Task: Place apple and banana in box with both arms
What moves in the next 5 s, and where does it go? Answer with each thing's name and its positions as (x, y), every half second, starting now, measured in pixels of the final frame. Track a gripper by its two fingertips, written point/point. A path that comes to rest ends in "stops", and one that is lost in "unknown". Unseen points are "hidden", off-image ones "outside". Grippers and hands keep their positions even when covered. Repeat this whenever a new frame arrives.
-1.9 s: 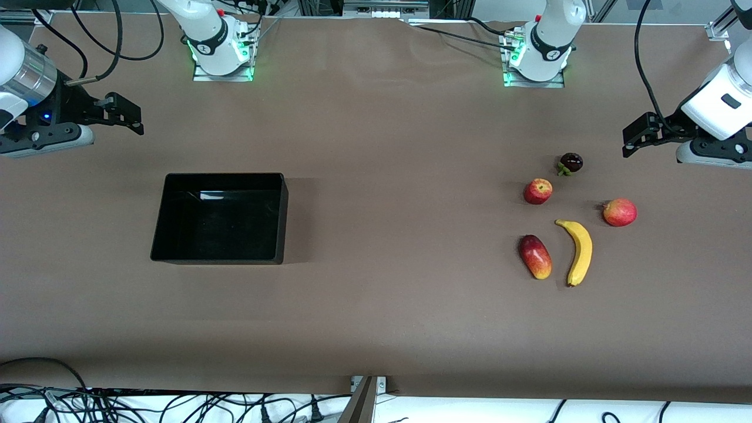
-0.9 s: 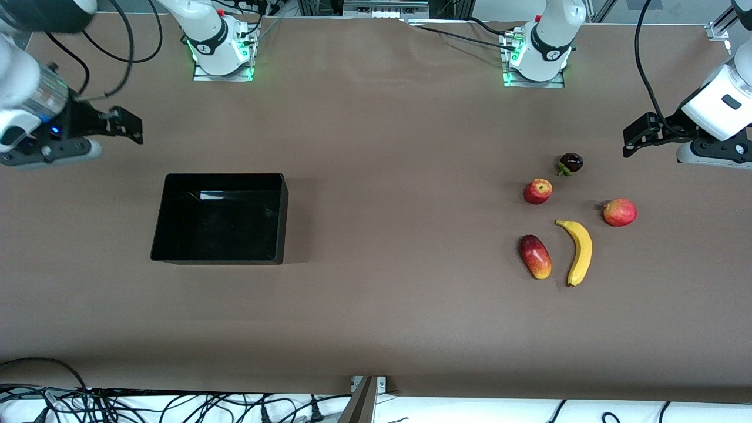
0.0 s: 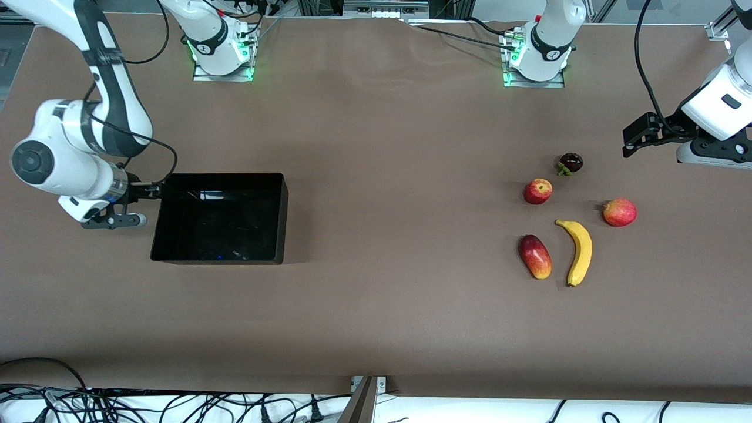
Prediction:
black box: (220, 219) (220, 219) (218, 219) (254, 219) (333, 204) (427, 190) (449, 188) stops
robot's right gripper: (137, 198)/(170, 196) (151, 204)/(180, 203) (167, 206)/(171, 205) (194, 210)/(196, 210) (272, 197)/(274, 197) (373, 176)/(374, 176) (386, 178)/(387, 178) (387, 178)/(390, 177) (363, 192)/(390, 190) (270, 187)/(311, 186) (161, 146)/(204, 143)

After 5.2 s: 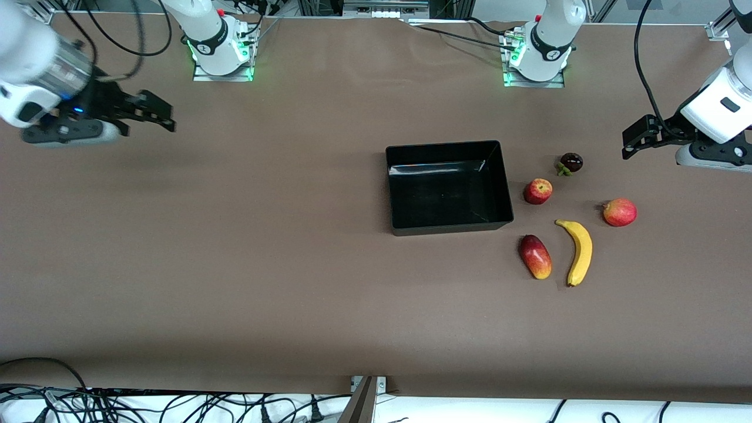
robot's left gripper: (625, 152)/(675, 157) (625, 152)/(675, 157) (625, 152)/(675, 157) (625, 152)/(675, 157) (625, 152)/(675, 157) (627, 152)/(676, 157) (625, 157)/(673, 161) (640, 158)/(689, 160) (617, 171)/(662, 175) (562, 188)/(598, 193) (529, 187)/(560, 193)
robot's right gripper: (132, 133)/(174, 129) (95, 134)/(138, 129) (91, 137)/(137, 132) (84, 145)/(131, 140) (97, 148)/(143, 141) stops

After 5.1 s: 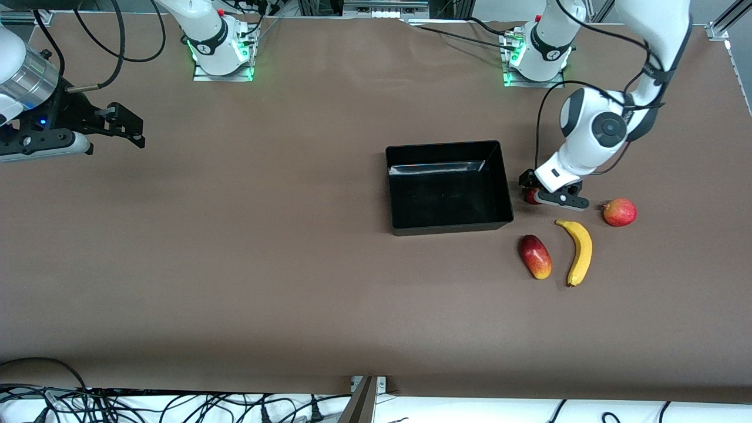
red apple: (538, 190) (536, 191) (550, 187) hidden hidden hidden hidden hidden (466, 169) stops
robot's left gripper: (526, 188)/(556, 194) (524, 190)/(545, 195) (540, 187)/(563, 193) (552, 179)/(578, 186) (516, 171)/(542, 177) (491, 168)/(516, 173) (458, 167)/(481, 171) (452, 171)/(475, 174) (472, 171)/(505, 173) (562, 216)/(599, 218) (571, 251)/(600, 258)

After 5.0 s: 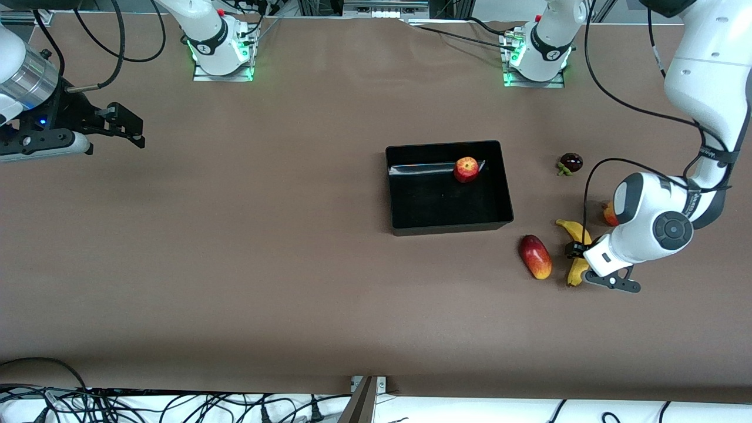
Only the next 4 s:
yellow banana: (578, 250) (584, 247) (566, 228) (480, 199) (427, 189) (421, 189) stops
robot's left gripper: (571, 252)/(599, 258) (586, 255)/(597, 259) (571, 232)/(583, 235) (461, 195)/(473, 197) (422, 188)/(433, 189) (420, 191)/(433, 192) (425, 200)/(457, 199) (460, 181)/(499, 180) (562, 181)/(604, 189)

